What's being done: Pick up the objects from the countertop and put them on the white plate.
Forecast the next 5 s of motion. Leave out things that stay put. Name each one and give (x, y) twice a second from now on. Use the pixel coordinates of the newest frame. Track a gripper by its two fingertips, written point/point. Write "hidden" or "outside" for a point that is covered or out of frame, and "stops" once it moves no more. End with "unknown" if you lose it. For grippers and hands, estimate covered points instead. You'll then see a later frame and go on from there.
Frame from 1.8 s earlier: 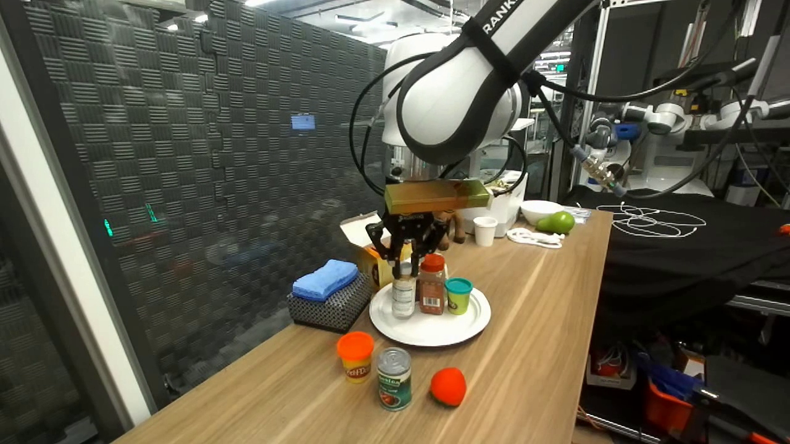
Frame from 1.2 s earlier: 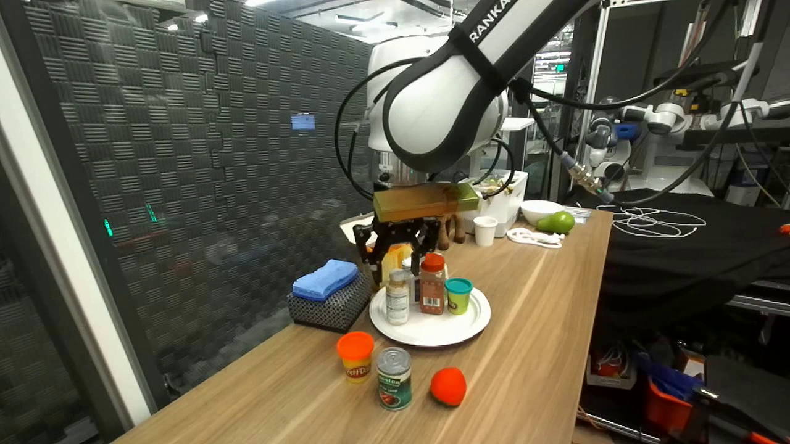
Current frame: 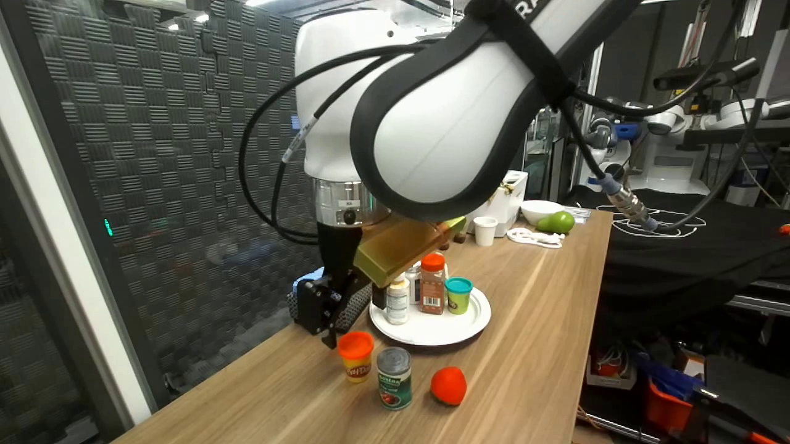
yellow Play-Doh tub with orange lid: (355, 356) (355, 356) (355, 356) (355, 354) (373, 323) (405, 302) (421, 302) (421, 306) (407, 309) (400, 310) (400, 310)
gripper: (377, 306)/(331, 342) (374, 319)/(339, 359) (374, 334)/(349, 366) (368, 340)/(350, 363) (386, 312)/(363, 327) (420, 294)/(396, 304) (437, 291)/(413, 300) (439, 303)/(415, 313) (421, 302)/(396, 310) (416, 302)/(383, 313) (416, 296)/(368, 312)

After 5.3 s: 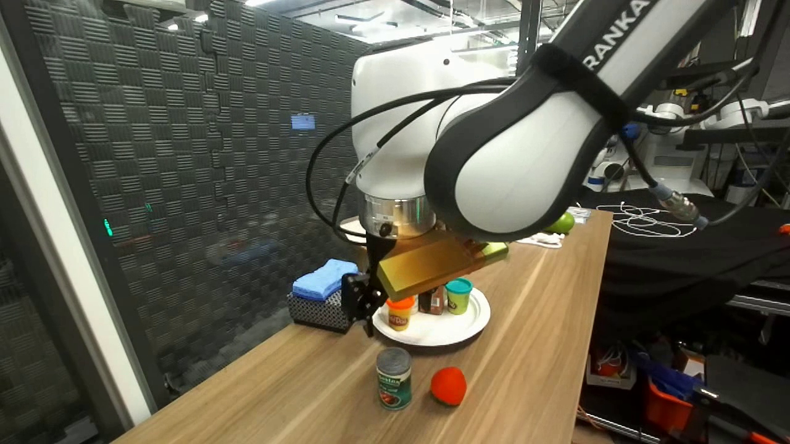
green-labelled tin can: (394, 379) (394, 379) (394, 379) (395, 378) (396, 377) (396, 377) (396, 377) (397, 362) (397, 347) (400, 331) (414, 313)
gripper: (422, 308)/(370, 331) (412, 346)/(353, 382) (415, 339)/(360, 375) (427, 325)/(379, 358) (426, 321)/(382, 354) (421, 324)/(378, 360) (418, 334)/(374, 372) (412, 351)/(377, 382) (403, 356)/(381, 374) (407, 311)/(382, 323) (422, 302)/(397, 310)

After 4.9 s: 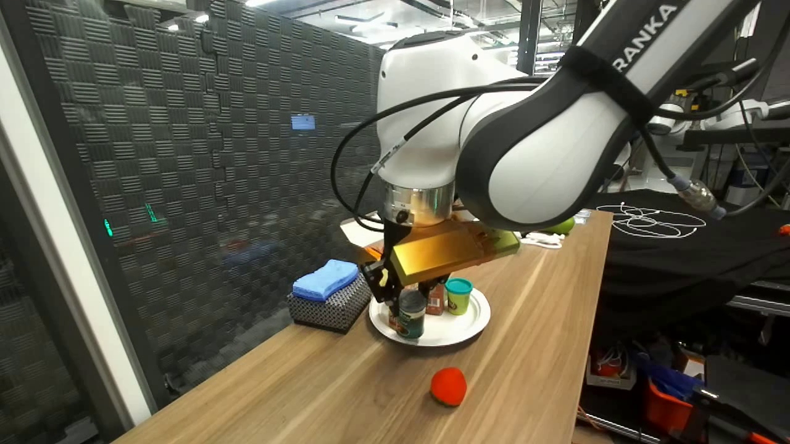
green-labelled tin can: (411, 314) (428, 301) (430, 305) (429, 308) (424, 310) (420, 316) stops
gripper: (419, 303)/(394, 312) (438, 291)/(414, 298) (442, 297)/(419, 302) (438, 297)/(416, 302) (434, 301)/(412, 307) (442, 298)/(402, 309) (440, 293)/(394, 304) (450, 314)/(396, 326) (472, 354)/(413, 368) (482, 383)/(419, 399) (471, 381)/(437, 388)

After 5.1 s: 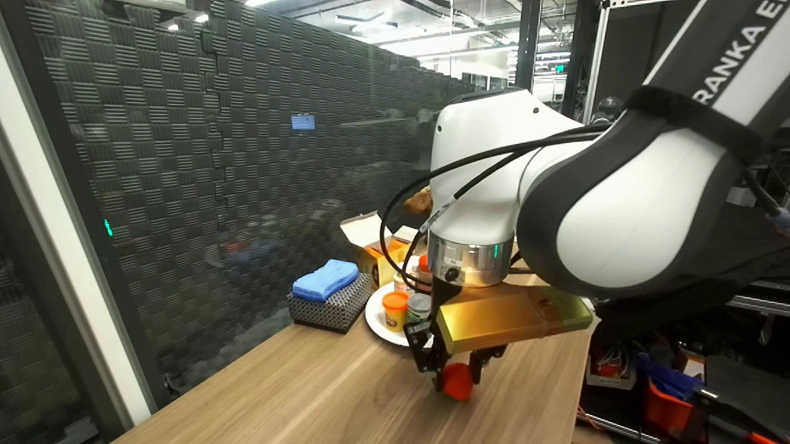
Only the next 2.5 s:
red toy strawberry: (457, 381) (455, 356) (451, 325) (447, 315) (452, 314) (454, 314)
gripper: (470, 379)/(438, 386) (467, 363)/(436, 368) (464, 314)/(436, 315) (466, 302)/(437, 303) (470, 298)/(421, 299) (487, 294)/(434, 299)

